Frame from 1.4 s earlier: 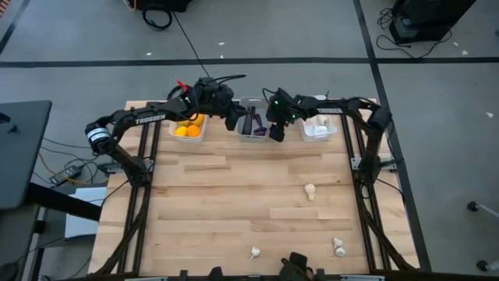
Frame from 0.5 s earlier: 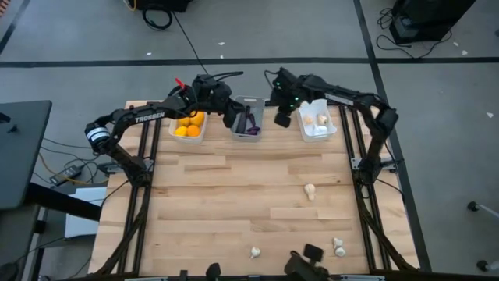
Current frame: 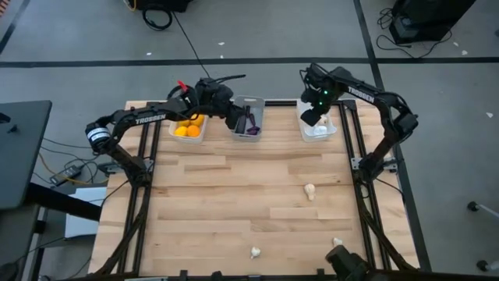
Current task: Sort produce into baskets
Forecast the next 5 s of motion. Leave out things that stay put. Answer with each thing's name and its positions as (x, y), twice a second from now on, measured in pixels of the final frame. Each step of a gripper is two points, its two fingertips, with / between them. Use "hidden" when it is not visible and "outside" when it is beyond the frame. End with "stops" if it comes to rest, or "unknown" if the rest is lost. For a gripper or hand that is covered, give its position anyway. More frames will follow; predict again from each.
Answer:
small white garlic bulb: (255, 252) (255, 252) (255, 252) (255, 252) (255, 250) (256, 249) (260, 242) (283, 198) hidden hidden hidden
robot's left gripper: (244, 110)/(246, 113) (258, 139)/(258, 144) (262, 190)/(262, 197) (250, 229)/(250, 237) (251, 243)/(252, 258) (257, 245)/(256, 259) (261, 240)/(261, 245) (285, 200)/(286, 206) (297, 159)/(298, 165) (304, 142)/(305, 148) (296, 130)/(300, 139)
robot's right gripper: (310, 123)/(313, 119) (309, 121)/(317, 113) (301, 133)/(307, 123) (299, 146)/(302, 134) (294, 150)/(297, 137) (299, 162)/(302, 150) (302, 164)/(305, 153) (310, 168)/(313, 159) (303, 163)/(306, 154) (297, 149)/(301, 143) (305, 130)/(307, 128)

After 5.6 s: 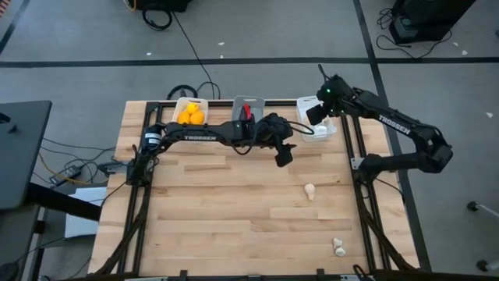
long-necked garlic bulb: (310, 190) (310, 190) (310, 190) (309, 190) (308, 186) (306, 183) (305, 181) (303, 179) (300, 179) (300, 172) (304, 155)
robot's left gripper: (292, 134)/(295, 144) (302, 154)/(302, 165) (315, 179)/(312, 189) (314, 187)/(312, 197) (312, 177)/(313, 187) (305, 174)/(308, 184) (307, 175)/(308, 186) (304, 169)/(304, 179) (303, 174)/(301, 183) (300, 168)/(300, 176) (307, 129)/(309, 137)
robot's right gripper: (315, 112)/(322, 108) (313, 117)/(324, 111) (331, 129)/(341, 124) (333, 132)/(343, 127) (333, 134)/(343, 130) (333, 135)/(343, 130) (333, 135)/(342, 130) (332, 136)/(340, 132) (331, 136)/(341, 132) (330, 137)/(339, 134) (314, 137)/(320, 134)

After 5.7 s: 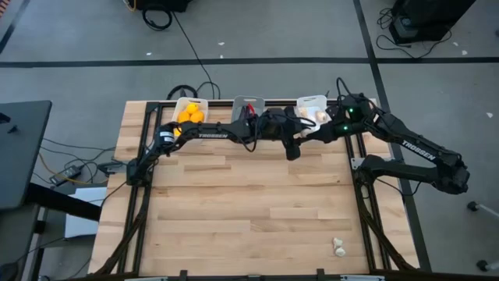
long-necked garlic bulb: (309, 130) (317, 120) hidden (314, 110) stops
robot's left gripper: (311, 129)/(312, 138) (299, 121)/(303, 132) (290, 126)/(294, 136) (297, 137)/(300, 148) (307, 154)/(308, 167) (322, 174)/(322, 186) (321, 183)/(323, 193) (292, 160)/(296, 170) (278, 150)/(285, 159) (275, 173)/(280, 183) (281, 182)/(287, 193)
robot's right gripper: (307, 136)/(309, 136) (317, 127)/(318, 127) (316, 114)/(321, 114) (309, 115)/(317, 114) (310, 136)/(315, 133) (326, 151)/(335, 148) (337, 180)/(341, 174) (313, 193)/(314, 187) (321, 216)/(326, 209) (333, 241)/(340, 235) (334, 244)/(342, 239)

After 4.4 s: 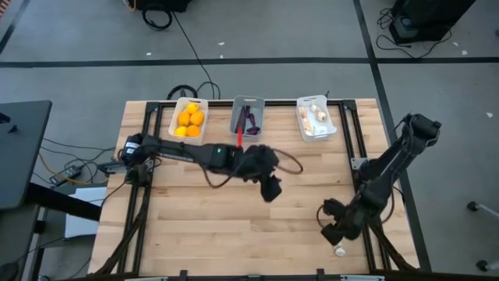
white garlic bulb: (338, 243) hidden hidden hidden (334, 215) stops
white garlic bulb: (340, 252) hidden hidden hidden hidden hidden hidden hidden hidden hidden (313, 121)
robot's left gripper: (275, 168)/(281, 178) (279, 181)/(284, 192) (279, 189)/(285, 200) (270, 199)/(274, 212) (267, 205)/(271, 218) (264, 213)/(268, 225) (267, 202)/(271, 214) (272, 175)/(276, 186) (277, 144)/(282, 153) (278, 132)/(284, 140) (280, 149)/(283, 158)
robot's right gripper: (330, 237)/(336, 231) (333, 247)/(340, 241) (334, 238)/(340, 234) (338, 239)/(342, 237) (338, 257)/(345, 247) (340, 255)/(345, 249) (325, 237)/(325, 236) (311, 164)/(313, 163) (314, 127)/(316, 126) (314, 118)/(321, 112) (308, 143)/(316, 137)

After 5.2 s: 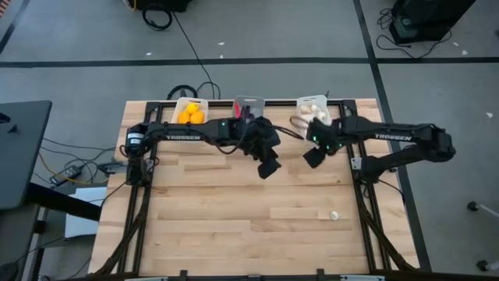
white garlic bulb: (334, 215) (334, 215) (334, 215) hidden hidden hidden hidden hidden hidden hidden (310, 126)
robot's left gripper: (277, 156)/(280, 165) (278, 167)/(280, 177) (278, 175)/(279, 185) (273, 185)/(275, 196) (271, 186)/(272, 197) (271, 180)/(273, 191) (271, 160)/(273, 171) (271, 130)/(276, 139) (284, 115)/(289, 122) (255, 111)/(256, 116) (229, 134)/(229, 134)
robot's right gripper: (314, 156)/(321, 151) (325, 198)/(333, 192) (331, 215)/(339, 210) (331, 217)/(338, 213) (321, 212)/(322, 211) (306, 173)/(308, 172) (307, 134)/(309, 133) (312, 120)/(318, 118) (286, 122)/(288, 117) (274, 142)/(273, 141) (273, 162)/(273, 162)

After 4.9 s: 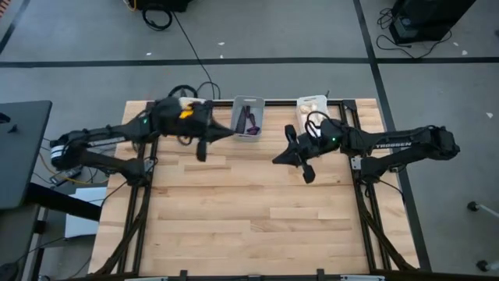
robot's left gripper: (235, 131)/(235, 131) (204, 132)/(204, 132) (200, 150)/(200, 150) (201, 155)/(201, 155) (193, 158)/(193, 159) (194, 162)/(193, 163) (195, 164)/(195, 164) (196, 169)/(196, 170) (195, 173)/(195, 174) (195, 166)/(195, 167) (195, 166)/(195, 166)
robot's right gripper: (273, 161)/(273, 161) (287, 152)/(287, 152) (308, 145)/(307, 145) (315, 149)/(315, 149) (313, 156)/(313, 156) (310, 160)/(310, 160) (310, 163)/(310, 162) (310, 164)/(310, 164) stops

